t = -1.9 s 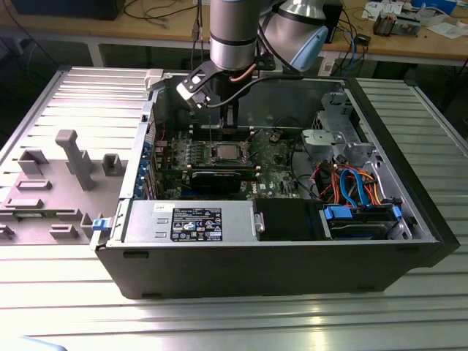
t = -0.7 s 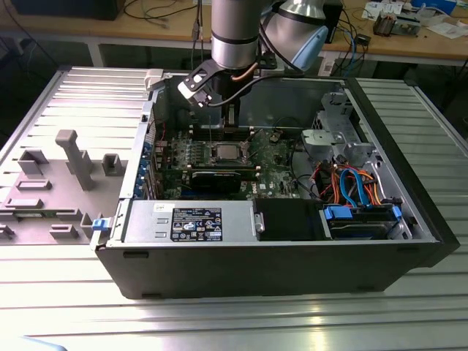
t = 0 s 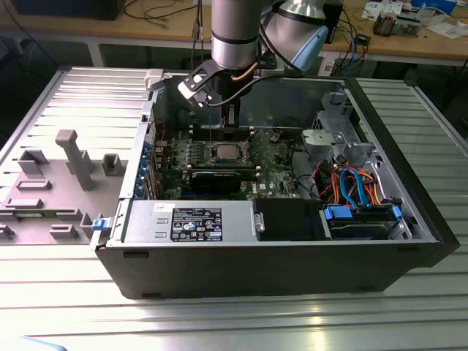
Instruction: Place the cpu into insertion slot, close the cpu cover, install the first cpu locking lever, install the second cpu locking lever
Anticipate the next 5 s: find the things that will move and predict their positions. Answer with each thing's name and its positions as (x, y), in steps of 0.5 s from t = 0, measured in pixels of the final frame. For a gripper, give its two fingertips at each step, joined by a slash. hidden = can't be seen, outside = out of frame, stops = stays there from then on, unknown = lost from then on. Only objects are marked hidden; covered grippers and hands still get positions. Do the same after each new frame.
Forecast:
gripper: (228, 138)/(228, 138) (228, 138)/(228, 138) (228, 136)/(228, 136) (228, 135)/(228, 134) (229, 132)/(229, 132) (229, 128)/(229, 128) (229, 126)/(229, 126) (229, 125)/(229, 125) (230, 125)/(230, 125) (232, 125)/(232, 125) (234, 126)/(234, 125)

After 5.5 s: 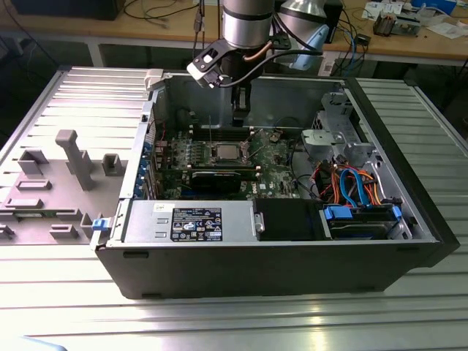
gripper: (237, 126)/(237, 125) (239, 126)/(239, 125) (241, 126)/(241, 125) (244, 126)/(244, 125) (248, 126)/(248, 126) (251, 126)/(251, 126) (253, 126)/(253, 126) (256, 126)/(256, 126) stops

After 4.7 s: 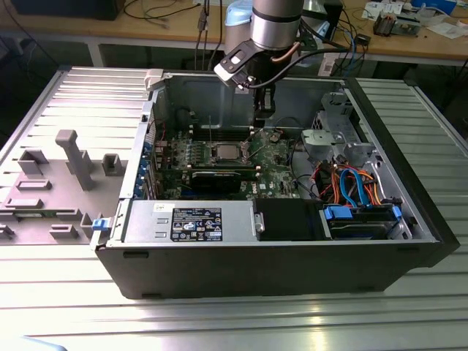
gripper: (257, 126)/(257, 126) (258, 126)/(258, 126) (261, 127)/(261, 127) (268, 130)/(268, 130) (268, 130)/(268, 130) (268, 130)/(268, 130) (268, 130)/(268, 130) (271, 131)/(271, 131) (273, 134)/(273, 133) (273, 136)/(273, 136) (271, 136)/(271, 136)

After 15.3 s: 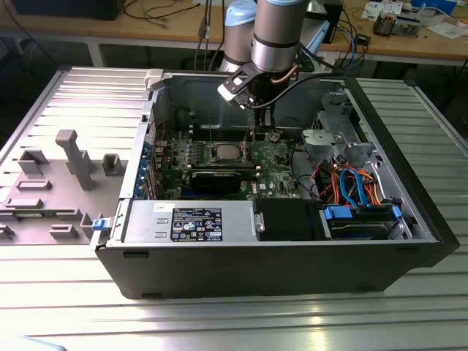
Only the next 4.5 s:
metal CPU socket cover: (248, 140) (243, 141) (238, 141) (233, 145) (228, 151) stops
gripper: (258, 139)/(258, 139) (254, 139)/(254, 139) (251, 139)/(251, 139) (249, 139)/(249, 139) (245, 141)/(245, 141) (237, 142)/(237, 142) (230, 144)/(229, 144) (223, 146)/(223, 145) (220, 148)/(220, 148) (219, 151)/(219, 150)

